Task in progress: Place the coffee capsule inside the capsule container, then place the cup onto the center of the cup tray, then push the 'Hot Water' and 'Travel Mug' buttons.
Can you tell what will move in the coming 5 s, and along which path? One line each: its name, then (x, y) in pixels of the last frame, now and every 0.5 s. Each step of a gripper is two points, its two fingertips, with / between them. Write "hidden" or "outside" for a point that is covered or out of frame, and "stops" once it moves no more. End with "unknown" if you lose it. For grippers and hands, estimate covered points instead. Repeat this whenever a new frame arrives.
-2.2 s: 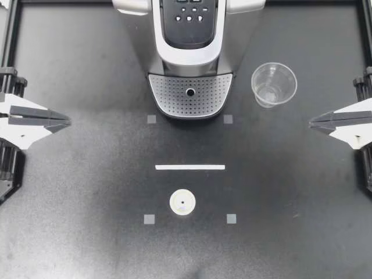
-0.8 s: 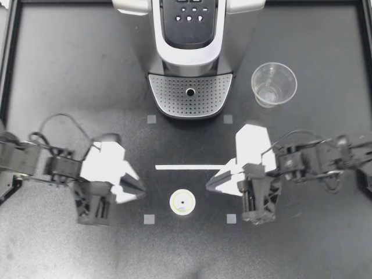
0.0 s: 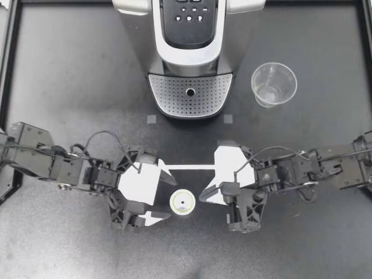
white coffee capsule: (183, 202) (183, 202) (183, 202) (183, 202) (182, 201) (175, 198) (169, 196) (168, 195) (168, 195) (168, 195) (169, 181)
silver and black coffee machine lid: (189, 30) (189, 30) (189, 30) (189, 30) (189, 30) (189, 30) (189, 30) (189, 30) (189, 24) (189, 17) (189, 13)
robot's left gripper: (177, 182)/(169, 221) (182, 184)/(174, 223) (188, 185)/(180, 224) (190, 186)/(182, 225) (189, 193)/(184, 218) (182, 189)/(177, 215) (173, 185)/(169, 212) stops
robot's right gripper: (203, 198)/(203, 196) (200, 200)/(200, 198) (198, 201)/(198, 199) (197, 201)/(197, 199) (198, 201)/(198, 199) (191, 180)/(191, 178) (198, 95)/(199, 93) (201, 64)/(202, 62) (201, 29)/(202, 28) outside outside

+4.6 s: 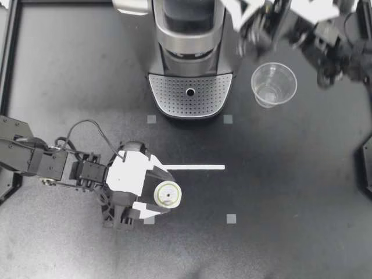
white coffee capsule: (168, 195) (169, 177) (170, 146) (177, 73) (183, 56) (191, 59) (186, 53) (184, 68) (185, 65) (187, 57) (189, 51)
silver and black coffee machine lid: (189, 16) (189, 12) stops
robot's left gripper: (173, 184)/(168, 212) (173, 182)/(168, 211) (174, 128)/(166, 160) (177, 53)/(175, 89) (185, 41)/(184, 75) (193, 44)/(191, 77) (188, 37)/(187, 72) (187, 58)/(186, 92) (185, 47)/(184, 81) (188, 37)/(186, 85) (179, 53)/(180, 104)

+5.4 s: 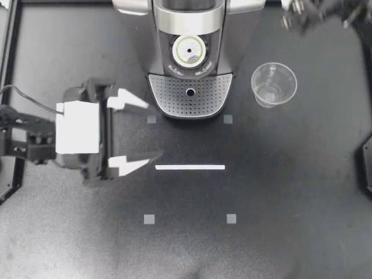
clear plastic cup: (274, 85) (274, 85) (274, 85) (274, 85) (274, 85) (274, 85) (274, 85) (274, 85) (274, 85) (259, 85) (235, 86)
silver and black coffee machine lid: (189, 9) (189, 10) (189, 17) (189, 25) (189, 30) stops
robot's left gripper: (158, 109)/(159, 158) (150, 148)/(144, 193) (149, 149)/(143, 194) (150, 149)/(143, 194) (150, 150)/(144, 195) (149, 151)/(143, 195) (149, 153)/(143, 197) (147, 154)/(141, 197) stops
robot's right gripper: outside outside outside (214, 2)/(215, 1) (227, 31)/(227, 29) (284, 73)/(284, 72) (304, 83)/(308, 83) (297, 87)/(315, 87) (289, 86)/(308, 86) (296, 83)/(298, 83) (270, 86)/(271, 86)

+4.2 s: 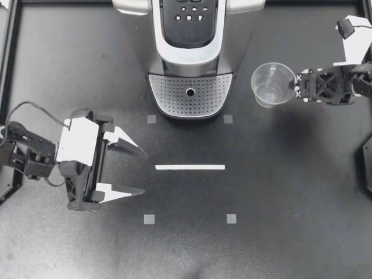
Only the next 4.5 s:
clear plastic cup: (274, 85) (250, 86) (226, 87) (204, 84) (200, 83) (198, 80) stops
robot's left gripper: (146, 154)/(140, 197) (145, 154)/(139, 197) (144, 154)/(138, 197) (144, 155)/(138, 197) (142, 155)/(136, 197) (142, 155)/(136, 197) (142, 155)/(136, 197) (142, 155)/(137, 197) (137, 151)/(132, 189) (133, 149)/(128, 181)
robot's right gripper: (291, 84)/(303, 84) (290, 86)/(292, 86) (252, 84)/(253, 84) (227, 78)/(228, 78) (222, 77)/(223, 77) (216, 75)/(224, 75) (220, 74)/(232, 75) (233, 112)/(242, 103) (235, 163)/(234, 141) (251, 165)/(248, 140)

